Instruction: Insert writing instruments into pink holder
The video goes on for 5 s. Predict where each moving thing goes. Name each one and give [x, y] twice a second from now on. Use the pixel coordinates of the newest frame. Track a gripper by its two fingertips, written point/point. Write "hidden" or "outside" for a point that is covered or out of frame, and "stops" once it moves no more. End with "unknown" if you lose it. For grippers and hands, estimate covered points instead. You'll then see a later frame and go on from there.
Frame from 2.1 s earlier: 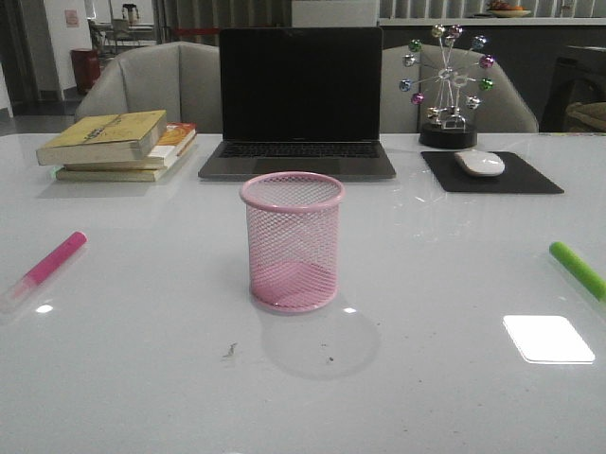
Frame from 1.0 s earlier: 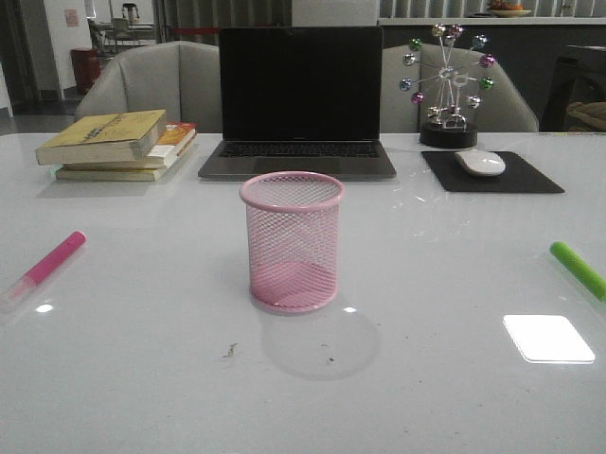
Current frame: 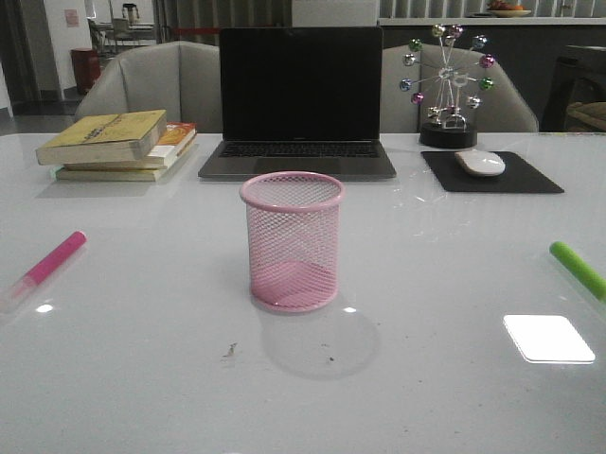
green marker pen: [582, 275] [582, 275] [582, 275] [582, 275] [584, 275] [589, 263] [561, 216] [409, 113] [276, 128] [284, 198] [283, 223]
robot's right gripper: outside outside outside [583, 276]/outside [557, 272]/[602, 272] [565, 278]/[598, 277] [547, 212]/[576, 211] [350, 21]/[379, 22] [244, 81]/[273, 79] [247, 143]/[286, 136] [276, 46]/[329, 44]

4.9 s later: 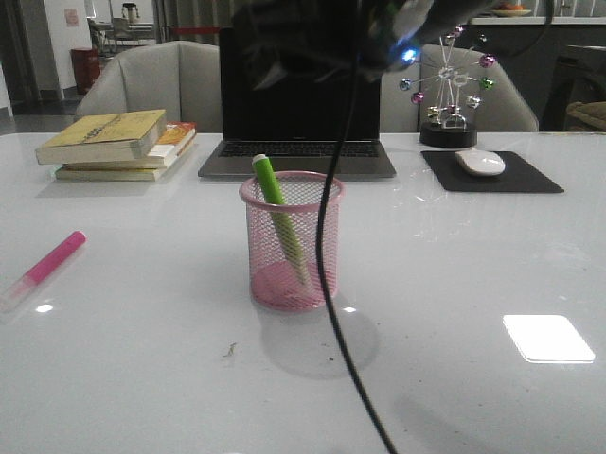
pink marker pen: [44, 270] [44, 270] [44, 270] [44, 270] [44, 270] [44, 270] [44, 270] [44, 270] [44, 270] [40, 270] [37, 206]
robot's left gripper: outside outside outside outside outside/[44, 213] [25, 238]/[82, 240] [34, 252]/[90, 255] [33, 251]/[88, 254] [33, 259]/[88, 262] [46, 262]/[73, 263] [57, 200]/[77, 201]
robot's right gripper: [260, 85]/[311, 81] [469, 3]/outside outside stops

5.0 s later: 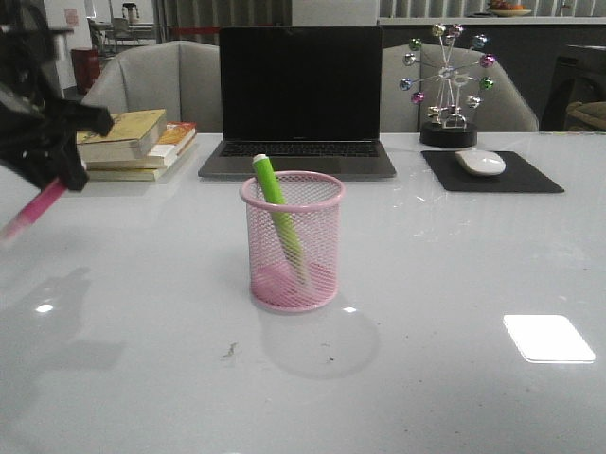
green marker pen: [283, 223] [283, 223] [288, 223] [293, 223] stops
pink marker pen: [37, 206] [151, 51] [206, 117] [261, 182] [294, 224] [292, 230] stops
robot's left gripper: [58, 200]/[77, 201] [168, 2]/[189, 0] [298, 27]/[320, 26] [327, 134]/[348, 137] [316, 142]/[359, 150] [294, 57]/[341, 65] outside outside outside outside outside

